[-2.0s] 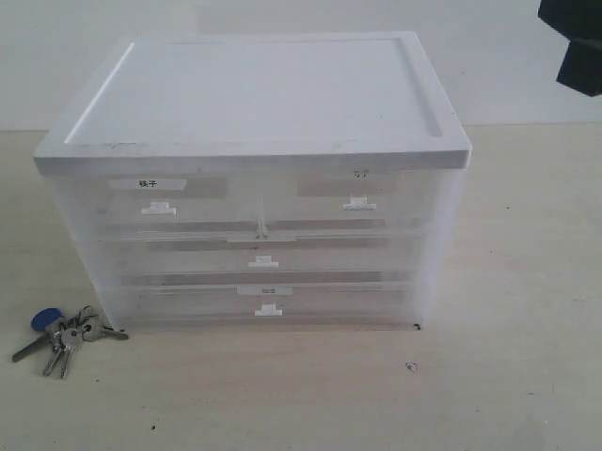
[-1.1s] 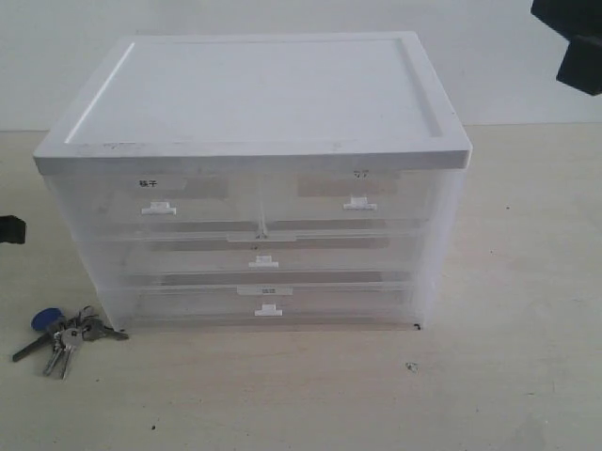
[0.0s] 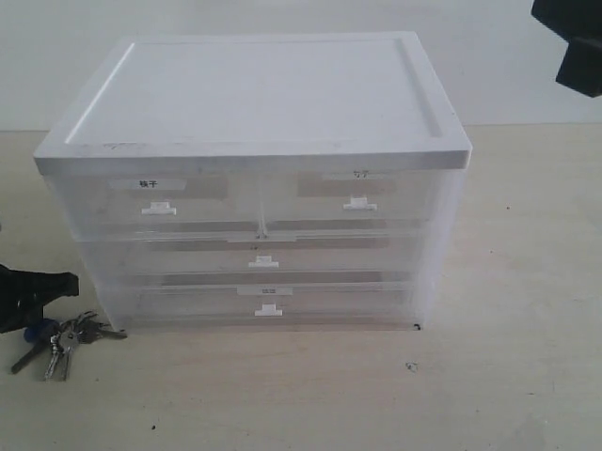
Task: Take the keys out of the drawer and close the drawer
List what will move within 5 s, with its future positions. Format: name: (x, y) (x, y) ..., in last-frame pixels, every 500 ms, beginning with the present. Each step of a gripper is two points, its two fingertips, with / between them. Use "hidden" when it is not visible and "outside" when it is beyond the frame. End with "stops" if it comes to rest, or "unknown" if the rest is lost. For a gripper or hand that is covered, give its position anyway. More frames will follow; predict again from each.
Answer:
bunch of keys with blue fob: (65, 341) (122, 381) (139, 393) (149, 400) (157, 400) (178, 400) (184, 398) (188, 398) (217, 396) (234, 392) (246, 369)
robot's left gripper: (42, 331)/(45, 330) (105, 363)/(108, 363) (119, 374)/(123, 375) (71, 384)/(75, 384) (106, 393)/(110, 394) (190, 365)/(194, 365) (174, 408)/(178, 410) (139, 386)/(143, 387) (186, 396)/(190, 397) (246, 368)/(249, 370) outside
robot's right gripper: outside outside outside outside outside outside (546, 0)/(546, 0) (546, 1)/(546, 1) (546, 1)/(546, 1) (548, 3)/(548, 3) (550, 6)/(550, 6)

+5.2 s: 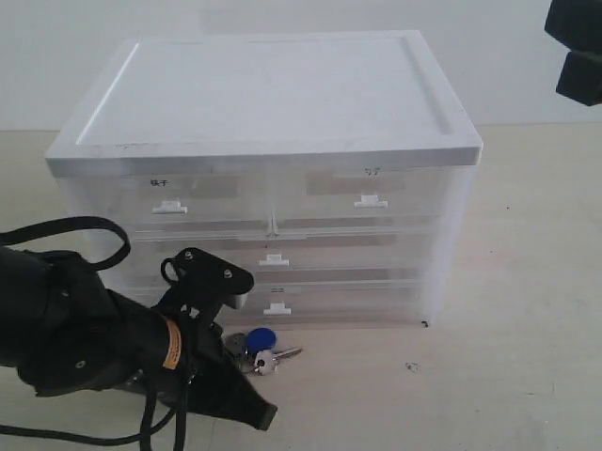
bunch of keys with blue fob: (252, 354) (258, 351) (263, 347) (280, 348) (307, 354) stops
robot's left gripper: (231, 395)/(235, 397) (245, 404)/(248, 407) (206, 357)/(210, 358) (240, 358)/(243, 360) (236, 354)/(240, 356) (146, 272)/(150, 275) (9, 269)/(11, 273) (1, 314)/(3, 317) (15, 344)/(18, 347) outside outside
robot's right gripper: (550, 6)/(550, 6) (551, 6)/(551, 6) (551, 6)/(551, 6) (551, 6)/(552, 6) (552, 6)/(552, 6) (600, 10)/(600, 10) outside stops

